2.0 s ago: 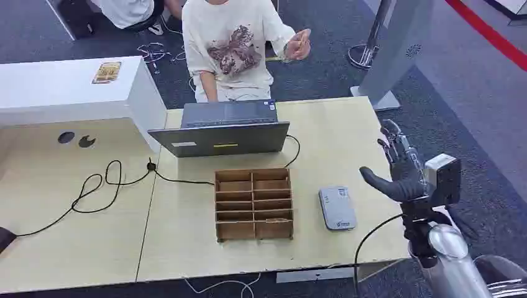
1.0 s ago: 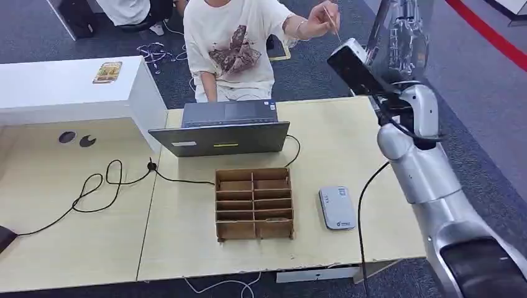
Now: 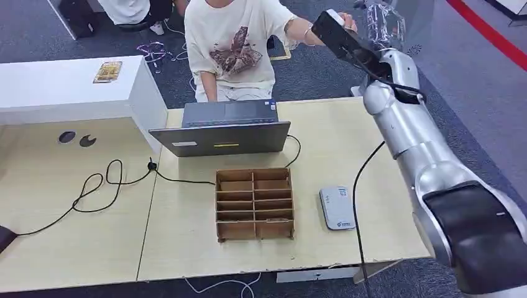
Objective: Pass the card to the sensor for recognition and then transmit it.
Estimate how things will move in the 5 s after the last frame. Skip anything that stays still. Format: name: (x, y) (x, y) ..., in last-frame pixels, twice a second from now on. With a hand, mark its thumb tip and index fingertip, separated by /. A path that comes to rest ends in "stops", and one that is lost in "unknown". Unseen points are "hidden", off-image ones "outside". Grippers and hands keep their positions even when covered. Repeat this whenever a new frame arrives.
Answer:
yellow printed card: hidden hidden (372, 33) (404, 56) (426, 82) (405, 117) (402, 137) (397, 146) (359, 139) (321, 135) (315, 136)
robot hand: (350, 26)/(362, 2) (365, 30)/(373, 14) (380, 34)/(385, 25) (411, 53)/(419, 49) (433, 78)/(439, 72) (411, 115)/(418, 109) (407, 133)/(413, 127) (401, 142)/(407, 135) (362, 136)/(364, 127) (326, 131)/(327, 123) (320, 131)/(322, 123)
human hand on the right: (346, 23)/(354, 21) (296, 12)/(302, 10) (247, 2)/(250, 0) (241, 2)/(244, 0) stops

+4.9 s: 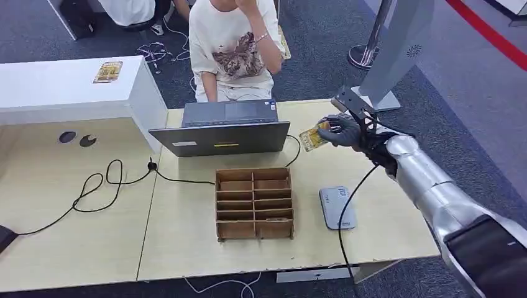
yellow printed card: (315, 136) (315, 134) (343, 143) (366, 153) (367, 170) (361, 183) (352, 190) (349, 193) stops
robot hand: (320, 132)/(322, 123) (319, 130)/(321, 122) (347, 140)/(349, 132) (370, 149)/(371, 141) (371, 165)/(372, 158) (366, 178)/(366, 171) (357, 186)/(358, 177) (354, 189)/(354, 180) (351, 192)/(351, 183) stops
human hand on the right: (236, 2)/(240, 0) (242, 4)/(247, 0) (301, 105)/(309, 107) (295, 115)/(306, 123) (294, 114)/(303, 122) stops
human hand on the left: (220, 110)/(215, 119) (220, 110)/(215, 119) (220, 110)/(215, 119) (231, 107)/(230, 116) stops

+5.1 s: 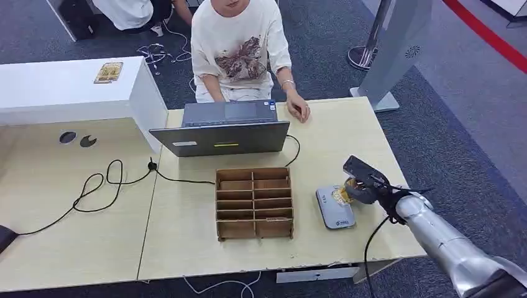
yellow printed card: (346, 193) (349, 182) (375, 137) (356, 76) (301, 50) (291, 54) (290, 58) (289, 62) (259, 60) (235, 82) (231, 98)
robot hand: (348, 190)/(348, 181) (354, 178)/(355, 170) (379, 134)/(380, 126) (356, 79)/(354, 68) (301, 54)/(297, 41) (292, 57)/(290, 42) (292, 55)/(301, 27) (293, 53)/(312, 12) (326, 79)/(354, 32) (362, 163)/(390, 109) (354, 229)/(388, 168)
human hand on the right: (292, 113)/(301, 121) (292, 113)/(302, 121) (292, 113)/(302, 121) (293, 113)/(302, 121) (289, 107)/(296, 114) (269, 80)/(271, 87) (275, 74)/(275, 81) (282, 68)/(280, 75) (257, 60)/(252, 65) (240, 82)/(236, 88) (240, 100)/(238, 106)

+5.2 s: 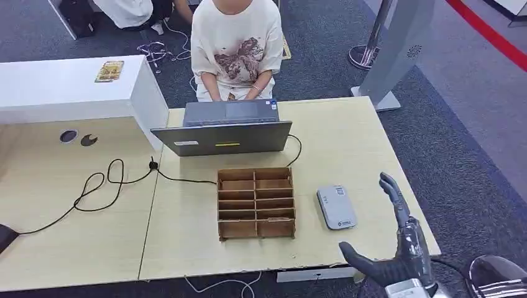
robot hand: (343, 244)/(381, 181) (323, 250)/(351, 194) (318, 244)/(338, 192) (314, 238)/(326, 189) (305, 240)/(311, 191) (296, 239)/(298, 192) (291, 235)/(291, 190) (290, 227)/(288, 193) (290, 224)/(287, 192) (285, 225)/(282, 195) (281, 226)/(277, 201)

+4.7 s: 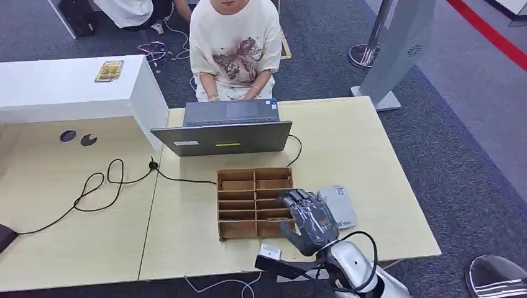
yellow printed card: (278, 221) (278, 221) (278, 221) (278, 221) (277, 221) (276, 222) (276, 223) (275, 224) (274, 225) (272, 226) (265, 227)
robot hand: (282, 225)/(279, 198) (280, 227)/(276, 202) (279, 229)/(273, 205) (280, 230)/(274, 208) (278, 229)/(273, 212) (274, 226)/(272, 217) (274, 227)/(273, 217) (274, 228)/(274, 218) (274, 229)/(273, 220) (273, 228)/(273, 221) (269, 228)/(268, 221)

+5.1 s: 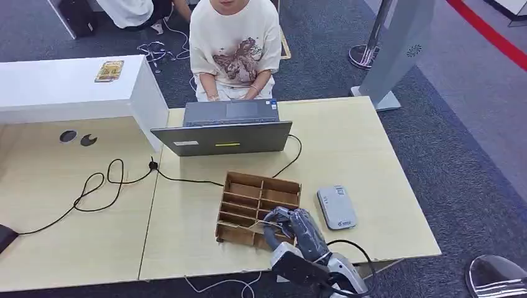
yellow printed card: (263, 227) (260, 177) (257, 127) (254, 86) hidden hidden hidden (282, 43) (287, 40) (296, 94) (293, 100)
robot hand: (268, 228)/(267, 221) (265, 177)/(265, 169) (262, 126)/(263, 117) (260, 79)/(263, 69) (264, 50)/(268, 40) (272, 36)/(275, 25) (277, 37)/(280, 26) (284, 33)/(304, 11) (325, 29)/(369, 0) (474, 58)/(515, 45) outside
human hand on the right: (245, 100)/(240, 107) (244, 99)/(240, 106) (243, 98)/(239, 106) (244, 93)/(241, 101) (249, 70)/(249, 79) (265, 58)/(261, 70) (270, 52)/(266, 60) (274, 47)/(272, 53) (283, 46)/(280, 51) (297, 93)/(295, 102) (299, 99)/(293, 105)
human hand on the left: (223, 102)/(223, 111) (223, 102)/(223, 111) (223, 102)/(223, 111) (223, 102)/(223, 111) (222, 103)/(220, 112) (221, 103)/(220, 112) (221, 103)/(220, 112) (221, 103)/(220, 112) (221, 103)/(220, 112) (223, 99)/(222, 108) (231, 95)/(229, 102)

